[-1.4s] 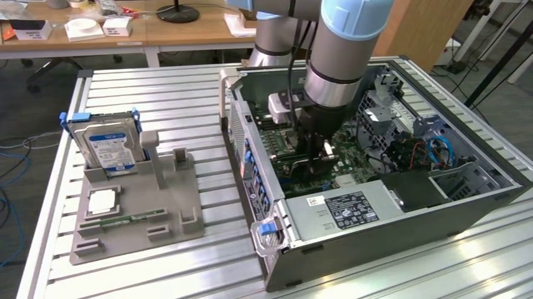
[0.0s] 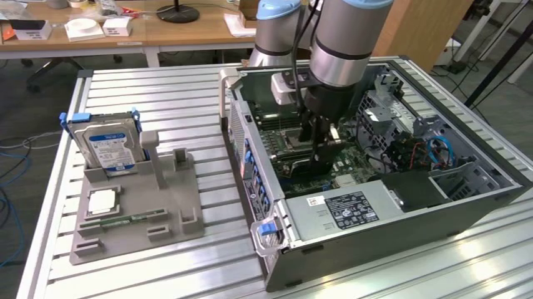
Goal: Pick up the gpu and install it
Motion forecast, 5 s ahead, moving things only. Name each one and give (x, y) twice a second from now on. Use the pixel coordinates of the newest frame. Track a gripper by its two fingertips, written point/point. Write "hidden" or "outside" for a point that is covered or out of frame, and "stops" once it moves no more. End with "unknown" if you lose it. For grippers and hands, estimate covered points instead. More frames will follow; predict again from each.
gripper: (304, 143)/(314, 164) (305, 142)/(314, 163) (305, 142)/(314, 163) (306, 146)/(312, 160) (308, 150)/(310, 156) (309, 153)/(309, 153) (309, 153)/(309, 153) (309, 153)/(309, 153) (309, 153)/(309, 153) (307, 159)/(307, 159) (307, 161)/(307, 161)

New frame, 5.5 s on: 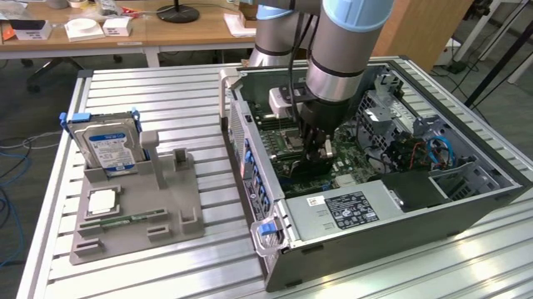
gripper: (306, 162)/(306, 163) (306, 162)/(306, 162) (307, 157)/(307, 157) (301, 156)/(301, 157) (295, 157)/(295, 157) (290, 157)/(290, 158) (287, 157)/(287, 157) (284, 155)/(284, 155) (281, 153)/(281, 154) (276, 153)/(276, 154) (272, 154)/(272, 154)

